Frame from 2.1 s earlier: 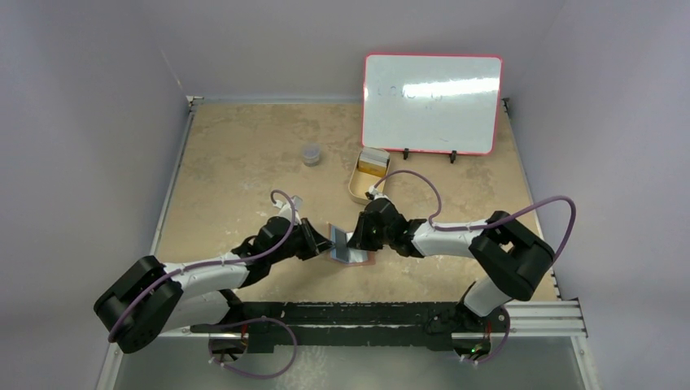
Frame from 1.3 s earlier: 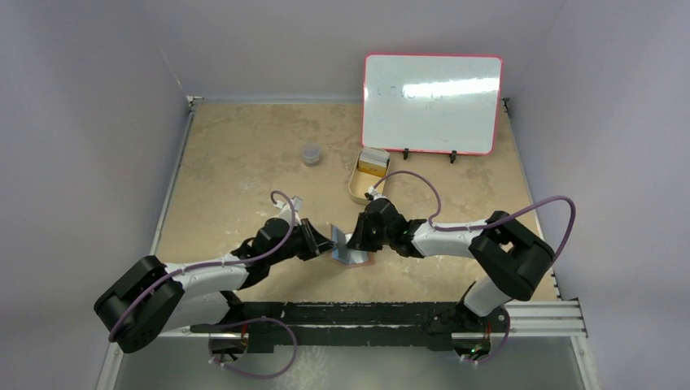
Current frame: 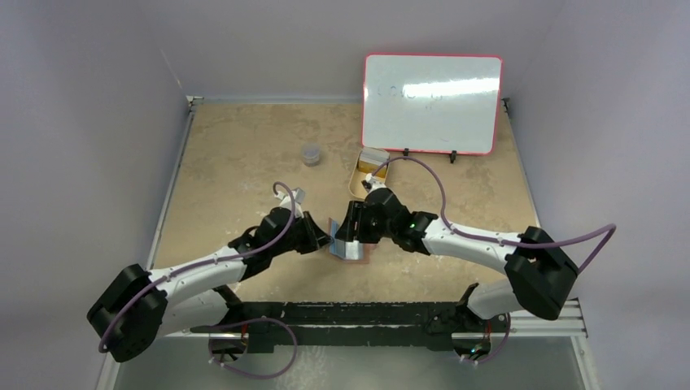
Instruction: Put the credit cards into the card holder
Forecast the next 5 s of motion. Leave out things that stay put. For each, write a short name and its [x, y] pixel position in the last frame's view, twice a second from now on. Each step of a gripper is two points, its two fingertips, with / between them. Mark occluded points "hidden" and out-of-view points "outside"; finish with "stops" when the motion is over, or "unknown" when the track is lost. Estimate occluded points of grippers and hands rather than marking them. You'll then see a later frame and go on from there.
robot's left gripper: [331, 239]/[332, 238] [321, 238]/[322, 238] [323, 235]/[324, 235] [328, 240]/[329, 239] [321, 243]/[324, 242] stops
robot's right gripper: [337, 235]/[350, 236] [344, 231]/[358, 231] [365, 213]/[379, 213] [372, 174]/[387, 170] [365, 165]/[378, 153] [371, 172]/[382, 159] [377, 164]/[385, 155] [374, 167]/[385, 155] [378, 162]/[384, 155] [379, 161]/[379, 161] [372, 166]/[372, 166]

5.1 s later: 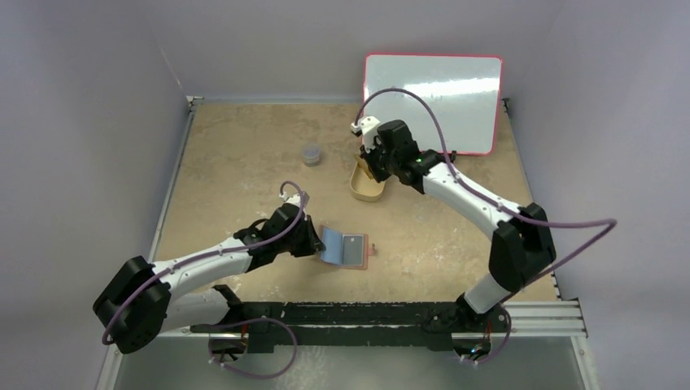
gold credit card: [368, 169] [357, 203] [354, 221] [353, 231] [353, 241] [352, 244] [350, 243] [351, 243] [349, 245] [348, 248] [346, 250]
robot's right gripper: [371, 168]/[371, 168] [367, 209]/[367, 209] [358, 239]/[358, 239] [358, 247]/[358, 247] [359, 245]/[359, 245] [356, 246]/[356, 246] [357, 245]/[357, 245] [357, 245]/[357, 245] [356, 247]/[356, 247] [354, 251]/[354, 251] [352, 251]/[352, 251]

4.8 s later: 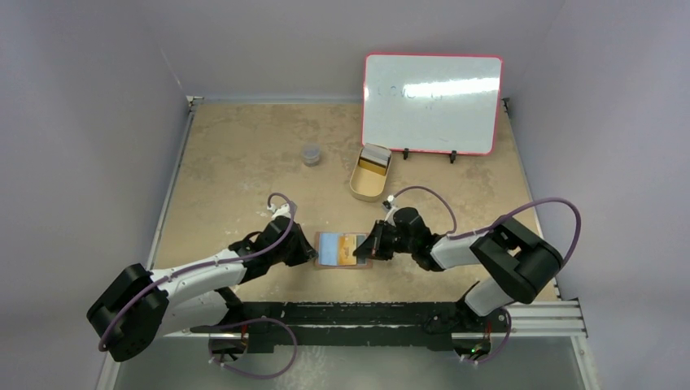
robot's right gripper: [353, 253]/[353, 253] [349, 250]/[349, 250] [348, 244]/[354, 246] [345, 245]/[352, 246] [336, 245]/[342, 247] [344, 215]/[352, 214] [373, 170]/[385, 165] [375, 167]/[386, 158] [379, 165]/[389, 156] stops

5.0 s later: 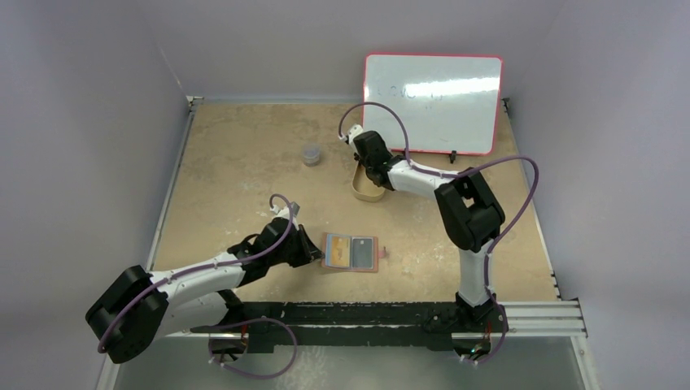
gold credit card with black stripe: hidden hidden hidden hidden [364, 173] [349, 196] [339, 209] [339, 212] [334, 234] [339, 247] [342, 254]
robot's left gripper: [323, 254]/[323, 254] [323, 254]/[323, 254] [323, 255]/[323, 254] [323, 255]/[324, 254] [315, 250]/[320, 248] [322, 222]/[329, 219] [326, 210]/[332, 207] [330, 207]/[331, 207] [329, 227]/[329, 227] [336, 245]/[336, 245] [340, 248]/[341, 248]
robot's right gripper: [382, 162]/[388, 156] [383, 160]/[387, 156] [384, 159]/[386, 157] [374, 165]/[374, 165] [368, 180]/[368, 180] [354, 214]/[354, 214] [350, 219]/[350, 219] [349, 225]/[351, 224] [359, 230]/[365, 231] [363, 239]/[370, 240] [367, 246]/[372, 246]

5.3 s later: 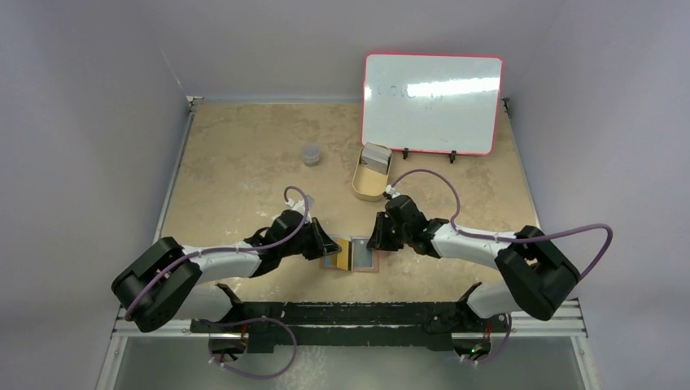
gold credit card with black stripe: [343, 254] [344, 252] [344, 250] [345, 250] [347, 252] [349, 253] [351, 253] [351, 253] [353, 253] [356, 253] [359, 253]

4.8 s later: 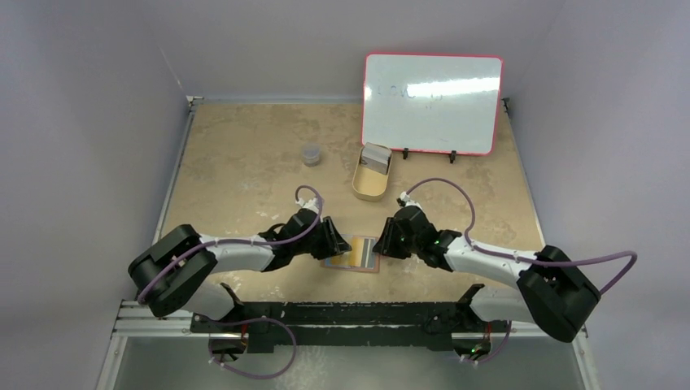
robot's left gripper: [343, 250]/[350, 247] [353, 251]/[360, 248] [354, 251]/[361, 248] [337, 241]/[346, 238] [312, 244]/[321, 241] [326, 250]/[334, 246] [334, 246]/[337, 244] stops
robot's right gripper: [374, 249]/[380, 250] [372, 250]/[378, 252] [372, 251]/[379, 252] [371, 247]/[376, 248] [361, 248]/[365, 248] [359, 247]/[362, 247] [359, 247]/[362, 247] [358, 247]/[363, 248] [351, 248]/[363, 249] [336, 254]/[350, 254] [339, 253]/[354, 253]

